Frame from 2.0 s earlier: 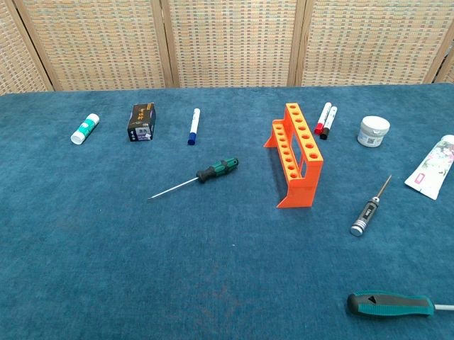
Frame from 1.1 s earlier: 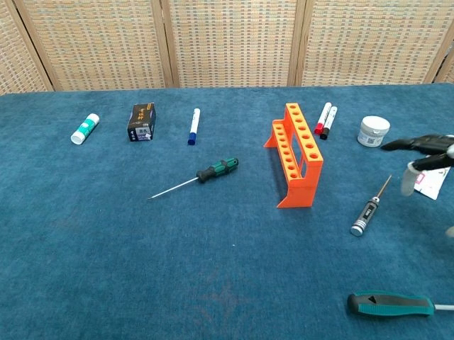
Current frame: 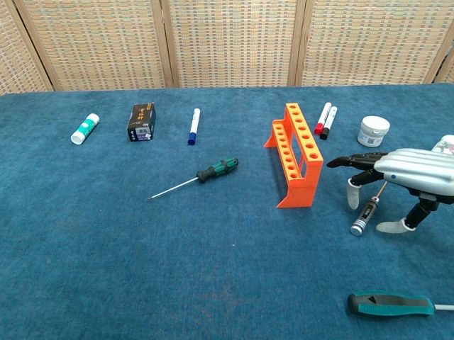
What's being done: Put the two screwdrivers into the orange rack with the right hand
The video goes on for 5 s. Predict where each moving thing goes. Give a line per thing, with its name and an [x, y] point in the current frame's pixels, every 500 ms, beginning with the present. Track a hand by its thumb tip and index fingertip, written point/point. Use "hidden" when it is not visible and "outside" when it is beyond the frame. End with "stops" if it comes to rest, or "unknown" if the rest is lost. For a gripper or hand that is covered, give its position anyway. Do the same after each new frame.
small black and silver screwdriver: [369, 210] [370, 212] [377, 211] [379, 194] [381, 112] [367, 52] [352, 55] [348, 61] [344, 75] [339, 84] [335, 87]
right robot hand: [377, 227]/[353, 208] [373, 232]/[357, 216] [368, 228]/[361, 214] [367, 208]/[363, 193] [369, 116]/[371, 91] [358, 27]/[362, 13] [345, 21]/[351, 17] [345, 25]/[350, 25] [340, 47]/[347, 43] [334, 58]/[342, 52] [329, 61]/[337, 55]

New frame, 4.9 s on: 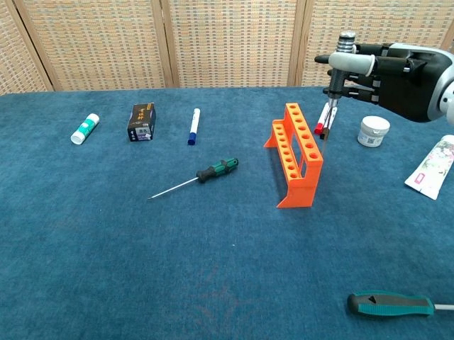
small black and silver screwdriver: [336, 85] [332, 95] [329, 108] [328, 77] [326, 69] [325, 81] [324, 96] [325, 116] [326, 134] [326, 139] [326, 144]
right robot hand: [330, 59]/[338, 54] [323, 69]/[333, 61] [320, 83]/[329, 73] [321, 53]/[330, 46] [319, 40]/[328, 35] [318, 54]/[328, 49] [318, 71]/[328, 65] [320, 93]/[329, 85] [324, 116]/[331, 105] [324, 121]/[331, 110] [322, 127]/[328, 117]

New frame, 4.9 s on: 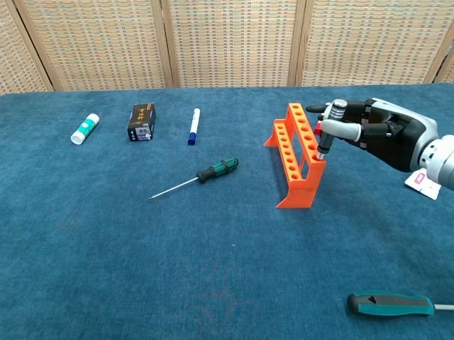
small black and silver screwdriver: [326, 143] [328, 148] [308, 144] [311, 145] [312, 145] [312, 145] [312, 145] [312, 145] [318, 144] [326, 143] [325, 144]
right robot hand: [322, 125]/[329, 115] [319, 134]/[325, 122] [314, 142]/[298, 115] [317, 122]/[300, 88] [330, 113]/[285, 105] [336, 111]/[270, 126] [329, 113]/[272, 131] [330, 110]/[287, 137] [346, 105]/[307, 132] [365, 100]/[328, 129] [367, 123]/[324, 99]

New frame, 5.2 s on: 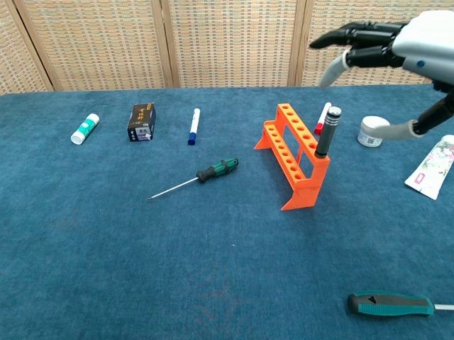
large teal and black screwdriver: [410, 305] [410, 305] [410, 305] [410, 305] [407, 302] [401, 289] [404, 226] [423, 97] [406, 33] [356, 33] [317, 40]
right robot hand: [367, 132]/[322, 86] [438, 196]/[372, 127] [437, 298]/[384, 249] [419, 329]/[373, 282] [410, 321]/[381, 287] [398, 304]/[379, 279] [404, 235]/[392, 211] [429, 92]/[433, 73] [411, 24]/[422, 8] [357, 25]/[369, 9] [318, 31]/[330, 18]

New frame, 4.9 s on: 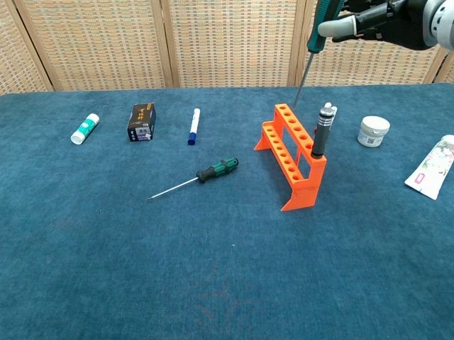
large teal and black screwdriver: [318, 38] [315, 49] [317, 59] [320, 54] [326, 57] [326, 68] [322, 86] [318, 104] [311, 110] [305, 113] [301, 115]
right robot hand: [319, 29]/[331, 16] [314, 41]/[326, 26] [316, 53]/[328, 35] [320, 46]/[331, 29] [326, 49]/[338, 32] [326, 63]/[338, 44] [322, 85]/[330, 67] [318, 105]/[326, 84] [311, 110]/[318, 89] [304, 114]/[310, 91] [300, 116]/[304, 93]

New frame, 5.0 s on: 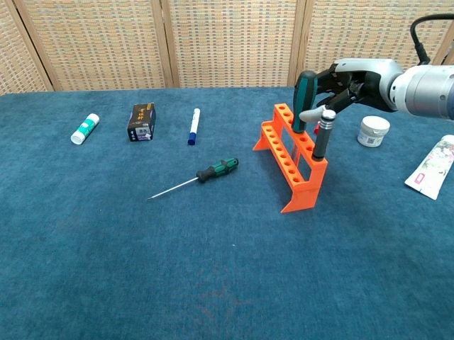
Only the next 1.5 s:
right robot hand: [300, 116]/[304, 93] [299, 116]/[291, 101] [351, 99]/[336, 54] [382, 89]/[362, 25]

